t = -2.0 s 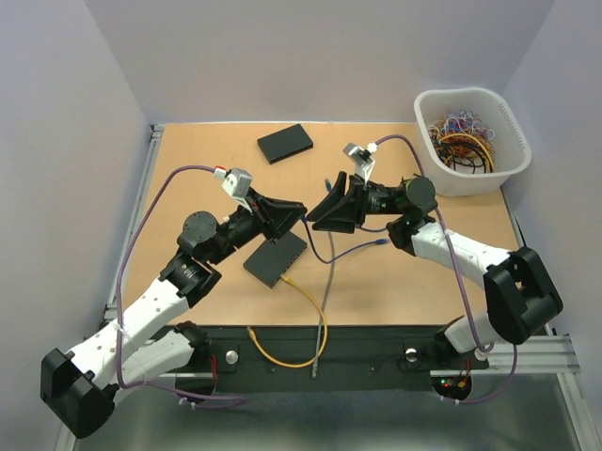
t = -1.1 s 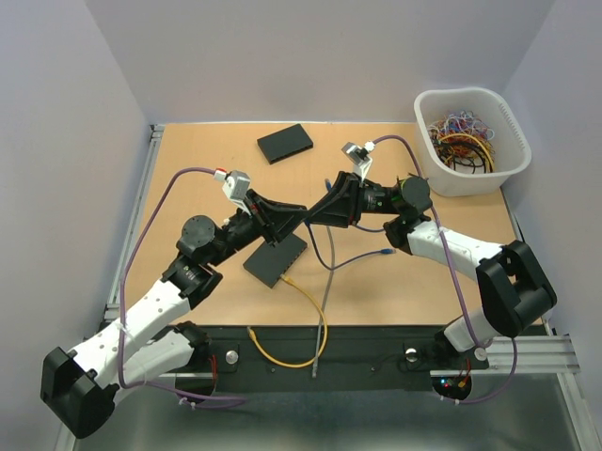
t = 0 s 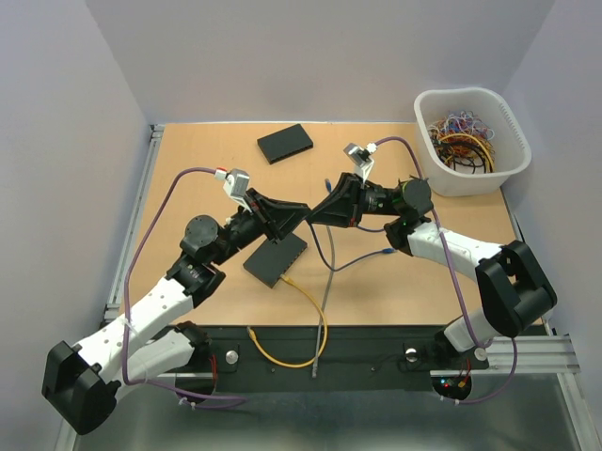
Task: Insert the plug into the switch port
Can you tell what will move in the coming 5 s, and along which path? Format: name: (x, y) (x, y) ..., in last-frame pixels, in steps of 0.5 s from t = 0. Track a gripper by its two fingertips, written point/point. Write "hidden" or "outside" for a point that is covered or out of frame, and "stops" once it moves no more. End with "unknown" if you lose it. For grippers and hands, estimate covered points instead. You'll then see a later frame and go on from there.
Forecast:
blue ethernet cable: (336, 270) (341, 272) (356, 276) (369, 280) (381, 291) (380, 296) (370, 296) (365, 294) (361, 292) stops
robot's left gripper: (307, 205)/(309, 207) (308, 202)/(314, 207) (294, 206)/(309, 212) (262, 207)/(281, 206) (251, 219)/(269, 213) (251, 232)/(268, 226) (253, 238)/(269, 232) (255, 243)/(270, 237) stops
robot's right gripper: (307, 217)/(306, 215) (309, 220)/(308, 218) (310, 230)/(310, 228) (316, 232)/(317, 231) (311, 255)/(313, 254) (305, 271)/(307, 270) (300, 270)/(302, 268) (300, 266)/(302, 265) (296, 269)/(298, 267) (293, 271)/(295, 270) (293, 267)/(295, 265)

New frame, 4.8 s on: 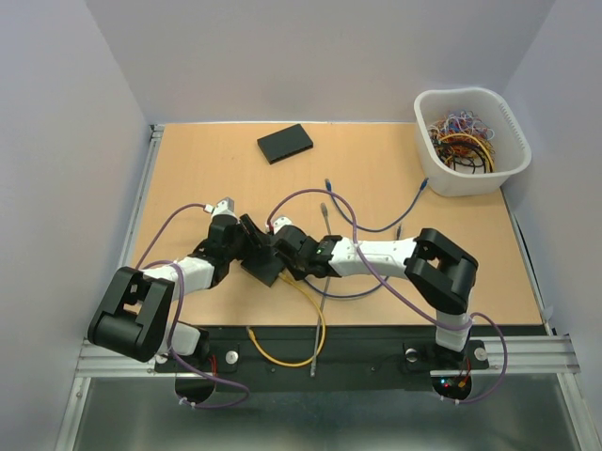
black network switch: (271, 255) (270, 254) (270, 254) (271, 255) (269, 260) (265, 267) (262, 271) (258, 268) (259, 267) (278, 270) (298, 274)
blue ethernet cable: (359, 295) (359, 292) (359, 290) (358, 287) (357, 286) (355, 286) (354, 284) (353, 279) (355, 274) (372, 270) (390, 265)
yellow ethernet cable: (318, 351) (318, 349) (318, 349) (319, 349) (320, 350) (322, 353) (323, 354) (322, 351) (325, 350) (346, 352) (367, 355)
grey ethernet cable: (325, 290) (325, 288) (325, 288) (325, 288) (326, 289) (327, 291) (328, 292) (328, 292) (329, 292) (336, 294) (344, 296)
robot's left gripper: (255, 244)/(268, 237) (255, 243)/(268, 237) (257, 242)/(271, 237) (259, 242)/(272, 238) (259, 250)/(273, 245) (255, 256)/(268, 251) (246, 262)/(259, 256) (242, 261)/(255, 254) (242, 259)/(256, 253) (258, 260)/(269, 252) (272, 274)/(285, 269)
robot's right gripper: (293, 269)/(295, 267) (293, 266)/(295, 264) (292, 267)/(293, 265) (292, 268)/(293, 266) (293, 272)/(295, 270) (290, 276)/(292, 274) (283, 274)/(284, 272) (277, 271)/(279, 269) (275, 269)/(277, 267) (221, 229)/(221, 229) (222, 211)/(230, 204)

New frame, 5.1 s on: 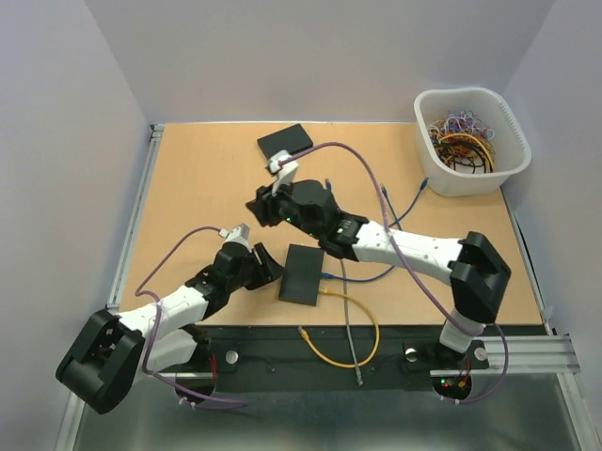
black network switch: (302, 274) (302, 274) (302, 274) (294, 274) (266, 261) hidden hidden hidden hidden hidden hidden
blue ethernet cable: (393, 264) (400, 260) (400, 260) (392, 263) (354, 254) (288, 226) (274, 220) stops
yellow ethernet cable: (372, 355) (372, 355) (372, 355) (368, 354) (334, 331) (266, 291) (253, 283) stops
grey ethernet cable: (345, 296) (345, 296) (345, 296) (344, 296) (329, 289) (282, 261) (274, 255) stops
robot's left gripper: (270, 274)/(284, 269) (258, 240)/(276, 235) (222, 222)/(247, 218) (215, 220)/(240, 215) (213, 216)/(237, 212) (207, 216)/(232, 211) stops
robot's right gripper: (244, 204)/(255, 196) (306, 260)/(317, 258) (309, 277)/(321, 276) (303, 280)/(314, 279) (255, 258)/(266, 257) (203, 188)/(218, 188) (233, 170)/(251, 167) (285, 179)/(300, 179) (299, 202)/(312, 201) (298, 195)/(310, 194) (299, 191)/(310, 191)

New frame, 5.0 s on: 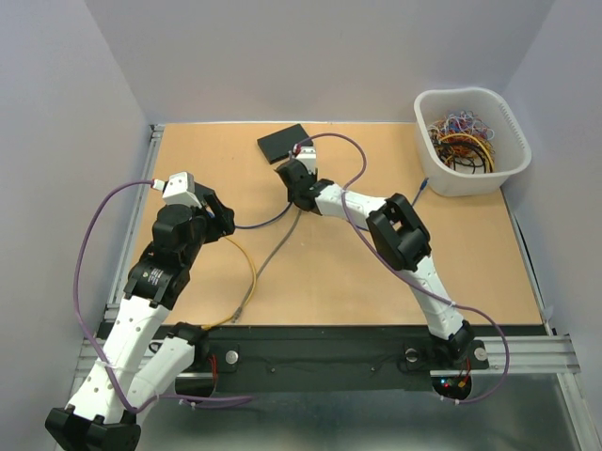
grey ethernet cable: (275, 251) (285, 237) (291, 238) (298, 286) (302, 290) (299, 300) (297, 301) (295, 303) (293, 306) (291, 311) (291, 312)
robot's left gripper: (206, 216)/(231, 210) (206, 216)/(231, 210) (207, 216)/(231, 210) (210, 216)/(234, 211) (248, 207)/(263, 203) (259, 200)/(271, 198) (275, 204)/(282, 203) (280, 202)/(280, 202) (274, 206)/(274, 206) (274, 216)/(274, 216) (274, 216)/(274, 216)
robot's right gripper: (299, 191)/(310, 191) (310, 185)/(319, 186) (311, 189)/(311, 189) (315, 227)/(315, 227) (299, 215)/(299, 215) (288, 222)/(288, 222) (286, 223)/(286, 223) (285, 223)/(285, 223) (287, 218)/(295, 210) (273, 226)/(281, 217) (274, 227)/(282, 220)

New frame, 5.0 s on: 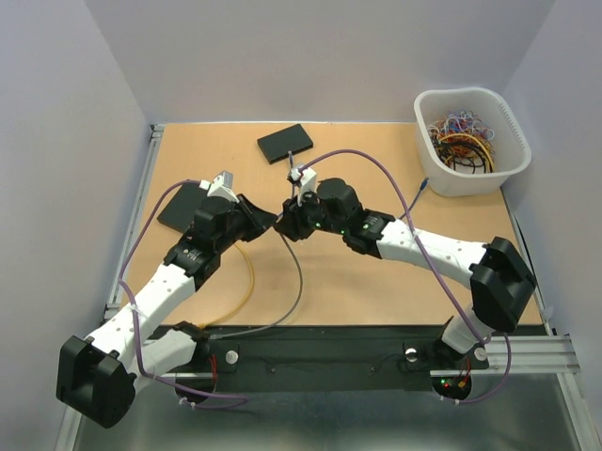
grey ethernet cable: (291, 312) (291, 312) (291, 312) (291, 310) (300, 309) (323, 309) (337, 311) (340, 309) (335, 258) (326, 251) (329, 261)
robot's left gripper: (274, 216)/(274, 216) (275, 217)/(275, 217) (275, 216)/(275, 216) (275, 216)/(275, 216) (272, 216)/(280, 212) (286, 201)/(302, 194) (318, 157)/(331, 152) (251, 174)/(262, 165) (243, 153)/(254, 144) (255, 131)/(263, 123) (270, 127)/(276, 121)
robot's right gripper: (274, 227)/(282, 220) (274, 229)/(279, 224) (274, 229)/(280, 224) (274, 228)/(279, 224) (278, 226)/(280, 224) (328, 225)/(331, 224) (350, 234)/(353, 233) (351, 235)/(353, 234) (345, 178)/(347, 178) (332, 181)/(334, 181) (338, 187)/(340, 187)

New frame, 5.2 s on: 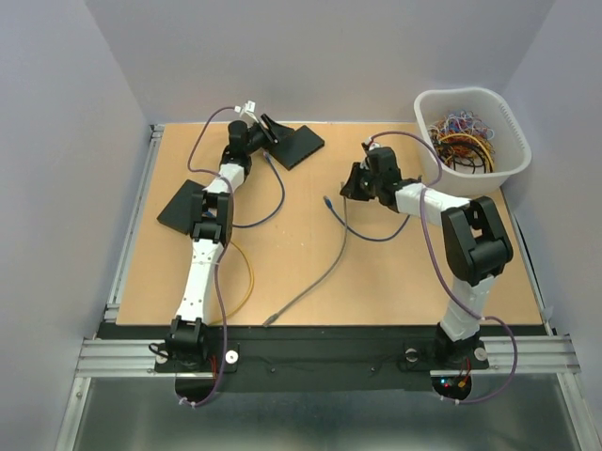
black network switch: (296, 147) (331, 173) (340, 196) (339, 209) (318, 224) (295, 235) (288, 239) stops
blue ethernet cable: (380, 240) (383, 242) (385, 248) (387, 253) (391, 259) stops
grey ethernet cable: (334, 265) (343, 282) (365, 278) (369, 267) (358, 282) (352, 296) (350, 326) (347, 352) (342, 351) (342, 347) (346, 350)
robot's left gripper: (286, 134)/(292, 130) (326, 157)/(333, 158) (330, 186)/(335, 188) (327, 197)/(331, 199) (319, 207)/(327, 208) (275, 187)/(290, 185) (260, 217)/(276, 213) (257, 227)/(272, 222) (256, 232)/(270, 226) (256, 238)/(270, 233) (256, 240)/(270, 235)
robot's right gripper: (341, 194)/(343, 194) (358, 211)/(360, 211) (393, 206)/(395, 207) (383, 197)/(385, 197) (352, 203)/(354, 203) (325, 223)/(327, 223) (330, 221)/(333, 221) (317, 272)/(320, 271) (304, 261)/(306, 260) (308, 254)/(310, 254) (308, 266)/(310, 265)

